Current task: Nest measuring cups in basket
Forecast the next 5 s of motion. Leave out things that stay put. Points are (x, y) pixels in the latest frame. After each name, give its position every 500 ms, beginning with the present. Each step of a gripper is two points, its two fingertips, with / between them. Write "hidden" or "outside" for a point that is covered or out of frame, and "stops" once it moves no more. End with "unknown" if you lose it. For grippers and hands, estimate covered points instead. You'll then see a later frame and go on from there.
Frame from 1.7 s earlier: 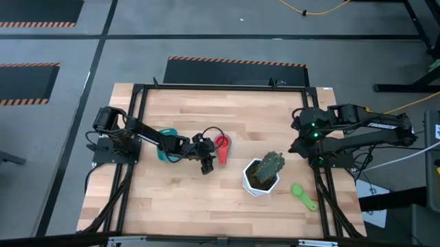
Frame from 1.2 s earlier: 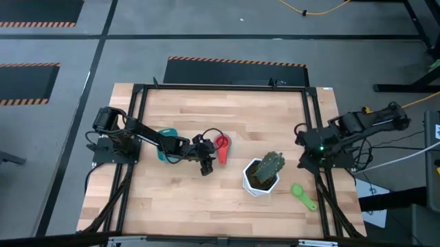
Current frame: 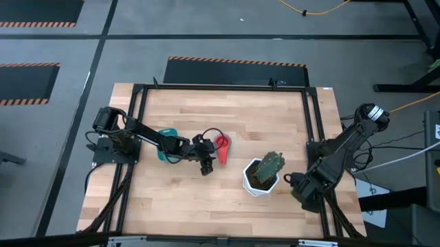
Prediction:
robot's right gripper: (311, 198)/(312, 188) (315, 202)/(317, 193) (315, 204)/(318, 195) (313, 208)/(317, 200) (311, 210)/(314, 202) (310, 209)/(314, 201) (312, 210)/(316, 201) stops

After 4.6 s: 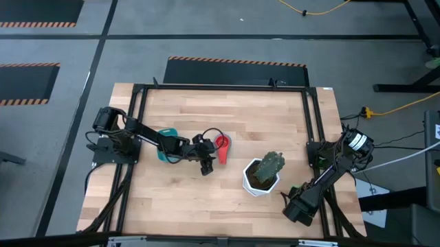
robot's right gripper: (314, 208)/(317, 201) (314, 207)/(316, 203) (315, 207)/(317, 203) (314, 210)/(315, 205) (315, 211)/(317, 203) (317, 214)/(319, 206) (315, 222)/(318, 214) (315, 214)/(318, 206) (303, 208)/(309, 204) (299, 201)/(305, 198) (302, 203)/(309, 200)

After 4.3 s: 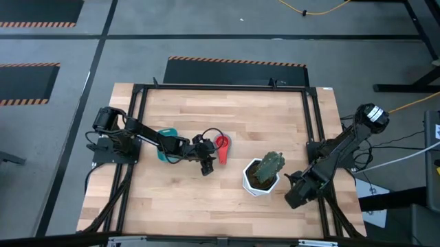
robot's right gripper: (302, 203)/(308, 200) (302, 203)/(310, 200) (300, 205)/(306, 201) (300, 205)/(305, 201) (297, 206)/(301, 200) (300, 208)/(303, 201) (301, 208)/(303, 201) (301, 206)/(303, 200) (297, 197)/(299, 190) (294, 190)/(295, 183) (297, 184)/(298, 177)

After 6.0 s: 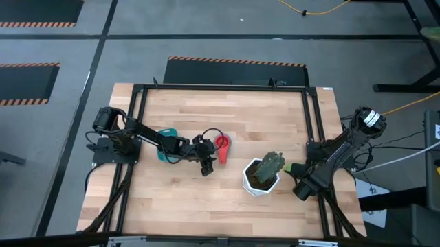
green measuring cup: (296, 174) hidden hidden hidden hidden hidden hidden hidden hidden hidden (283, 161)
robot's right gripper: (308, 173)/(310, 166) (303, 169)/(305, 162) (295, 170)/(296, 163) (299, 168)/(300, 161) (308, 175)/(309, 168) (308, 178)/(309, 172) (306, 177)/(308, 171) (294, 171)/(297, 166) (287, 160)/(290, 155) (284, 154)/(286, 149) (283, 144)/(284, 139)

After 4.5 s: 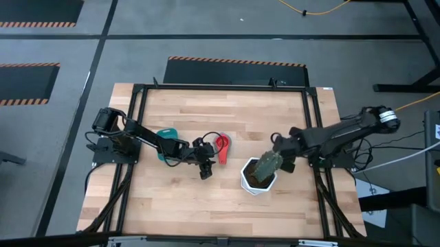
green measuring cup: hidden (283, 161) (283, 162) (283, 162) (283, 162) (283, 162) (283, 162) (283, 162) (283, 162) (285, 163) (276, 146)
robot's right gripper: (284, 154)/(286, 149) (283, 144)/(284, 139) (277, 147)/(276, 142) (273, 151)/(270, 147) (273, 154)/(271, 150) (271, 153)/(269, 149) (272, 153)/(269, 149) (273, 156)/(271, 153) (272, 155)/(271, 154) (273, 154)/(272, 153) (266, 141)/(265, 140)

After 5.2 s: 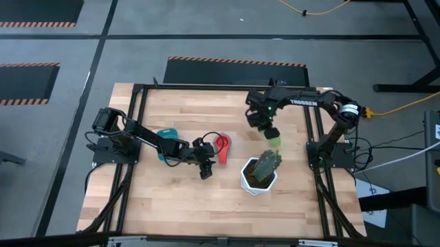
green measuring cup: (270, 138) (258, 135) (258, 135) (258, 135) (258, 135) (258, 135) (258, 135) (258, 136) (258, 136) (259, 136) (262, 140)
robot's right gripper: (260, 132)/(259, 131) (250, 118)/(250, 117) (247, 117)/(247, 115) (246, 115)/(244, 108) (243, 121)/(241, 115) (244, 129)/(242, 124) (246, 132)/(244, 127) (247, 131)/(246, 127) (247, 132)/(246, 128) (247, 131)/(247, 130) (250, 135)/(249, 134)

